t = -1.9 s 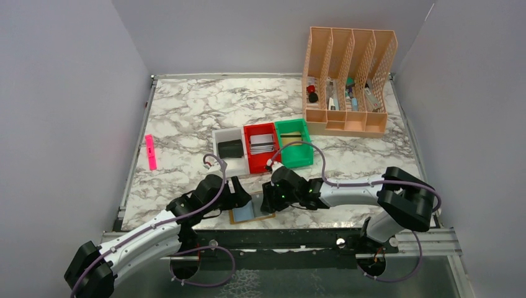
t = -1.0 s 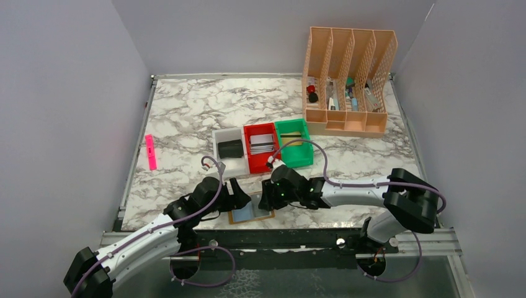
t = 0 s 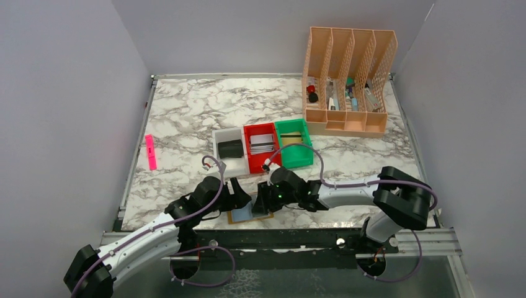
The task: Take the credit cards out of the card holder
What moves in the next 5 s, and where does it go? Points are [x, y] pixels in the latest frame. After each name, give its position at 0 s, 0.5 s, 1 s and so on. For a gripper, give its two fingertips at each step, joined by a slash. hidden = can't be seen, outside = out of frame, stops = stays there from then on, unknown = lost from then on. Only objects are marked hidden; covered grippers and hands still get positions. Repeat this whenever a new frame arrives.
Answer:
brown card holder with clear sleeves: [250, 207] [250, 207] [250, 207] [247, 207] [243, 207] [238, 207] [238, 207] [238, 207] [238, 207] [244, 206] [250, 205]
black credit card: hidden hidden hidden hidden hidden hidden hidden [231, 207] [231, 207] [237, 206] [243, 205]
robot's left gripper: [237, 200]/[251, 199] [237, 200]/[251, 199] [237, 200]/[251, 199] [237, 200]/[252, 198] [237, 200]/[252, 198] [229, 199]/[245, 195] [212, 192]/[226, 182] [203, 189]/[215, 177] [216, 197]/[231, 189] [234, 200]/[243, 197] [238, 201]/[247, 199]
robot's right gripper: [252, 211]/[259, 208] [256, 205]/[263, 203] [260, 209]/[267, 207] [255, 209]/[262, 207] [245, 209]/[251, 207] [240, 208]/[246, 207] [231, 204]/[237, 202] [224, 206]/[230, 204] [243, 207]/[249, 205] [255, 198]/[262, 196] [253, 204]/[259, 202]

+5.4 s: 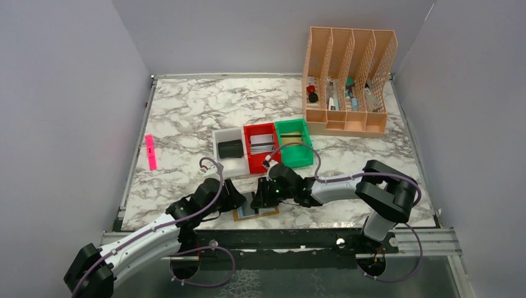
black credit card: [248, 205] [249, 206] [250, 207] [251, 206] [254, 206] [256, 205] [259, 204] [266, 203] [279, 191] [279, 183] [257, 162]
robot's left gripper: [238, 201]/[246, 199] [238, 201]/[246, 199] [242, 196]/[251, 195] [245, 202]/[255, 201] [247, 201]/[257, 200] [248, 201]/[256, 200] [248, 201]/[256, 201] [248, 201]/[256, 200] [245, 200]/[256, 199] [219, 186]/[238, 180] [210, 192]/[228, 181]
robot's right gripper: [251, 206]/[255, 205] [254, 208]/[254, 208] [257, 206]/[257, 206] [258, 206]/[258, 206] [263, 206]/[263, 206] [259, 206]/[261, 206] [257, 204]/[257, 204] [268, 203]/[268, 203] [282, 189]/[282, 189] [283, 185]/[283, 185] [260, 164]/[260, 164]

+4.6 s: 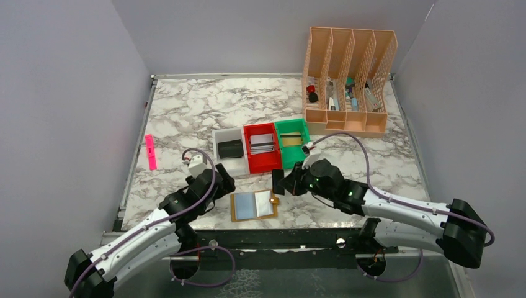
black credit card: [278, 182] [252, 157] [230, 142] [228, 149] stops
robot's left gripper: [214, 187]/[233, 180] [209, 192]/[226, 180] [205, 192]/[221, 178] [204, 190]/[219, 177] [204, 190]/[218, 176] [204, 190]/[218, 176] [204, 190]/[218, 177] [222, 191]/[238, 184] [238, 194]/[249, 192] [240, 198]/[252, 197] [240, 202]/[253, 201]
robot's right gripper: [279, 181]/[279, 181] [253, 158]/[253, 158] [230, 139]/[230, 139] [233, 142]/[233, 142] [232, 145]/[233, 142] [232, 150]/[234, 147] [248, 154]/[253, 149] [273, 200]/[279, 198] [271, 210]/[277, 209] [267, 211]/[273, 210] [267, 207]/[273, 206]

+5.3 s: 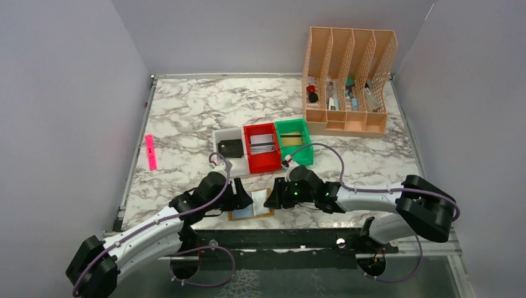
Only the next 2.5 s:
robot's left gripper: [240, 202]/[253, 201] [242, 201]/[255, 200] [239, 200]/[254, 199] [244, 199]/[258, 198] [246, 193]/[264, 193] [204, 155]/[227, 148]
robot's right gripper: [264, 205]/[270, 204] [263, 210]/[265, 209] [268, 205]/[268, 205] [269, 209]/[269, 209] [281, 187]/[291, 186] [323, 143]/[343, 146]

